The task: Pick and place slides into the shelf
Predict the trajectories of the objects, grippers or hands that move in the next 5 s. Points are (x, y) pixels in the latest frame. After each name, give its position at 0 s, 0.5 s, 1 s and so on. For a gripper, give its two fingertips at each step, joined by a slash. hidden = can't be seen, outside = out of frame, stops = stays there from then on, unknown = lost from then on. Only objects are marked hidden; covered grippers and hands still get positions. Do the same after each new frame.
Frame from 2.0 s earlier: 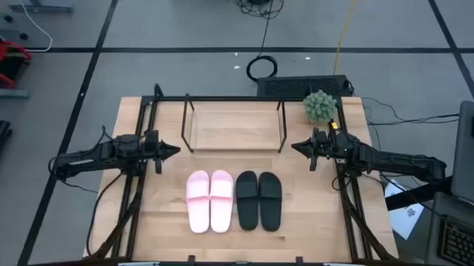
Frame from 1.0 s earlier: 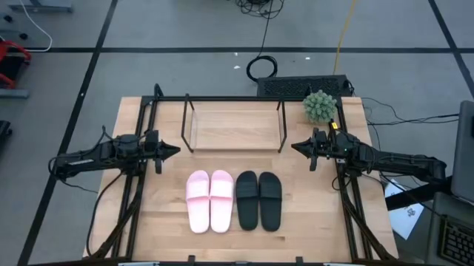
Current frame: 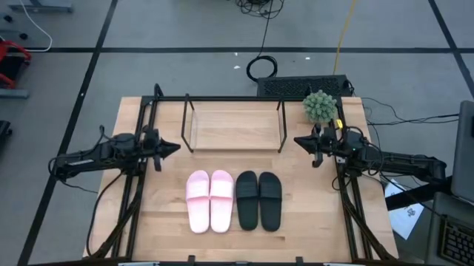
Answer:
robot's left gripper: (181, 147)/(181, 148) (180, 143)/(180, 144) (172, 140)/(172, 141) (159, 142)/(158, 142) (157, 146)/(156, 147) (157, 145)/(157, 146) (158, 141)/(158, 142) stops
robot's right gripper: (294, 138)/(294, 138) (305, 126)/(305, 126) (321, 124)/(321, 124) (286, 159)/(286, 159) (262, 194)/(262, 194) (263, 211)/(263, 211) (266, 216)/(266, 216) (274, 210)/(274, 210) (273, 211)/(273, 211) (269, 212)/(271, 206) (272, 214)/(275, 205)

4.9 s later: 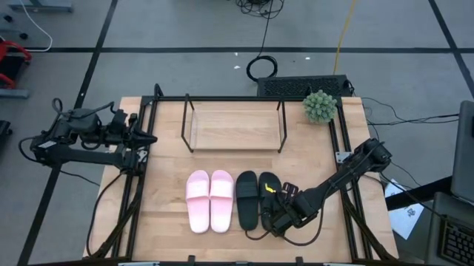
black slide sandal: (270, 201) (270, 201) (270, 201) (270, 201) (270, 201) (270, 201) (270, 199) (270, 196) (270, 193) (270, 191) (266, 187)
robot's right gripper: (271, 214)/(274, 205) (272, 212)/(275, 204) (269, 207)/(273, 199) (267, 200)/(270, 192) (267, 199)/(270, 191) (269, 198)/(273, 191) (269, 194)/(273, 187) (269, 190)/(272, 184) (268, 184)/(271, 180) (269, 181)/(270, 181) (274, 176)/(274, 176)

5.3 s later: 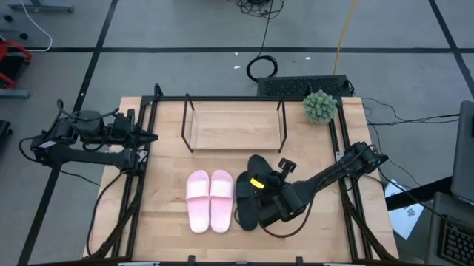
black slide sandal: (262, 185) (250, 151) (258, 129) (262, 124) (264, 126) (266, 125) stops
robot's left gripper: (159, 138)/(159, 139) (159, 131)/(159, 132) (157, 122)/(158, 123) (156, 118)/(156, 119) stops
robot's right gripper: (265, 171)/(265, 171) (255, 136)/(255, 136) (259, 115)/(259, 115) (264, 112)/(264, 112) (265, 115)/(265, 115) (267, 114)/(267, 114) (270, 115)/(270, 115) (270, 114)/(270, 114) (268, 116)/(268, 116) stops

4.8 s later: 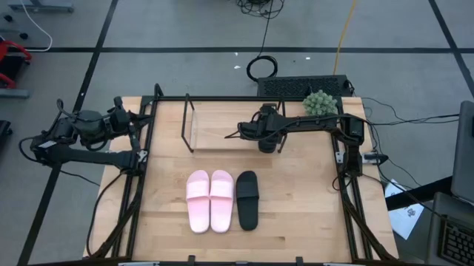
robot's left gripper: (155, 117)/(156, 118) (155, 117)/(156, 118) (155, 117)/(156, 118) (155, 117)/(156, 118) (155, 117)/(156, 118) (157, 124)/(158, 126) (166, 137)/(166, 138) (176, 145)/(176, 146) stops
robot's right gripper: (269, 118)/(269, 118) (269, 122)/(269, 121) (270, 123)/(270, 118) (270, 120)/(271, 114) (263, 126)/(264, 120) (240, 156)/(241, 150) (242, 215)/(242, 207) (246, 208)/(246, 201) (249, 204)/(249, 197) (252, 197)/(252, 191) (248, 193)/(249, 188)

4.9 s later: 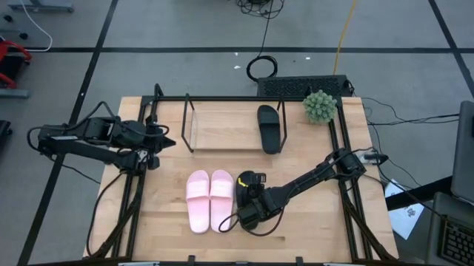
black slide sandal: (247, 200) (247, 195) (246, 186) (244, 153) (242, 131) (242, 128) (243, 125) (245, 121) (247, 121) stops
robot's left gripper: (175, 143)/(175, 145) (175, 143)/(176, 145) (175, 143)/(176, 145) (175, 139)/(175, 141) (175, 138)/(175, 139) (174, 133)/(174, 134) stops
robot's right gripper: (249, 196)/(249, 190) (247, 187)/(248, 181) (247, 177)/(247, 176) (244, 137)/(244, 137) (239, 112)/(239, 112) (244, 119)/(244, 119) (244, 112)/(244, 112) (245, 107)/(245, 107) (250, 109)/(250, 109) (251, 111)/(251, 111) (253, 111)/(253, 111)

